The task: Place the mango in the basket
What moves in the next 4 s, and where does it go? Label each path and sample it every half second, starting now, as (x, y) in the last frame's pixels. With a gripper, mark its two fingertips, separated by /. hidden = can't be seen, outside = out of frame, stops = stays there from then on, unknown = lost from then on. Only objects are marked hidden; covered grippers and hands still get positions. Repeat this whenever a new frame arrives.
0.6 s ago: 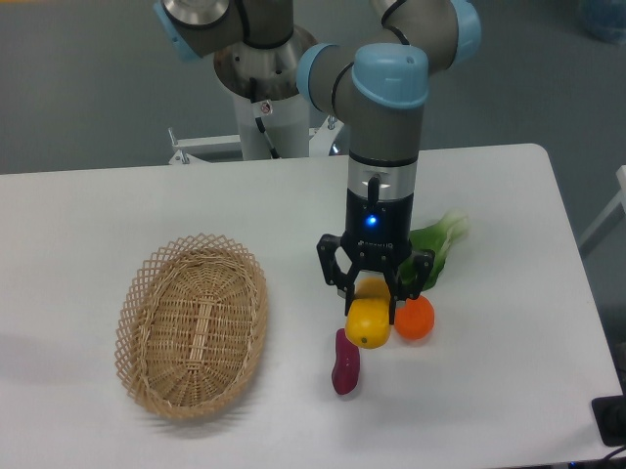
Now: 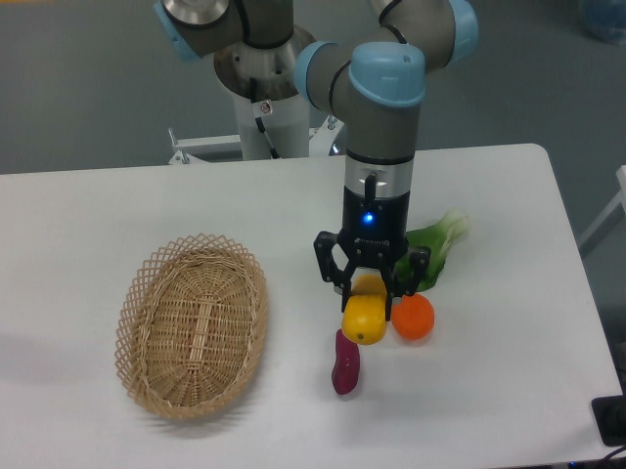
yellow mango: (366, 309) (306, 310) (247, 311) (202, 317) (188, 318) (185, 318) stops
gripper: (384, 318)/(353, 312) (351, 308)/(320, 302) (270, 310)/(242, 306) (212, 324)/(186, 318) (195, 328)/(172, 320) (196, 329)/(170, 320) (210, 331)/(163, 314) (233, 338)/(183, 322) (297, 318)/(246, 298)

